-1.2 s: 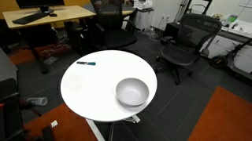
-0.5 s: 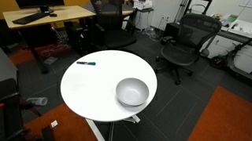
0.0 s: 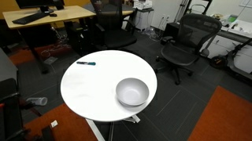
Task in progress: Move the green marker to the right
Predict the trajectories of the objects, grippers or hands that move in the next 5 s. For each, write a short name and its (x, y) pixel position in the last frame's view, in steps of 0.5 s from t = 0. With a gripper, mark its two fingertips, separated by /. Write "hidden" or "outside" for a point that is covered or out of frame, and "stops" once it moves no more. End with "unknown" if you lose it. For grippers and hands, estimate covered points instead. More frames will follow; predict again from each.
gripper: (62, 9)/(61, 7) (72, 30)/(73, 24) (72, 42)/(74, 34) (72, 50)/(75, 41) (76, 56)/(78, 47) (77, 59)/(79, 51) (81, 63)/(83, 54) (84, 65)/(86, 57) (86, 66)/(88, 59) (88, 66)/(89, 61) (89, 64)/(89, 63)

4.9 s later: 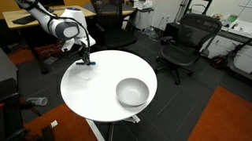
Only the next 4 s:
green marker: (86, 63) (87, 63) (90, 64) (91, 71) (91, 78) (91, 83) (91, 86) stops
gripper: (89, 65)/(89, 62) (89, 64)/(90, 62) (94, 64)/(94, 62) (94, 72)/(95, 71) (94, 81)/(95, 79) (94, 84)/(95, 82) (94, 86)/(95, 79) (93, 80)/(95, 69) (87, 70)/(88, 60)

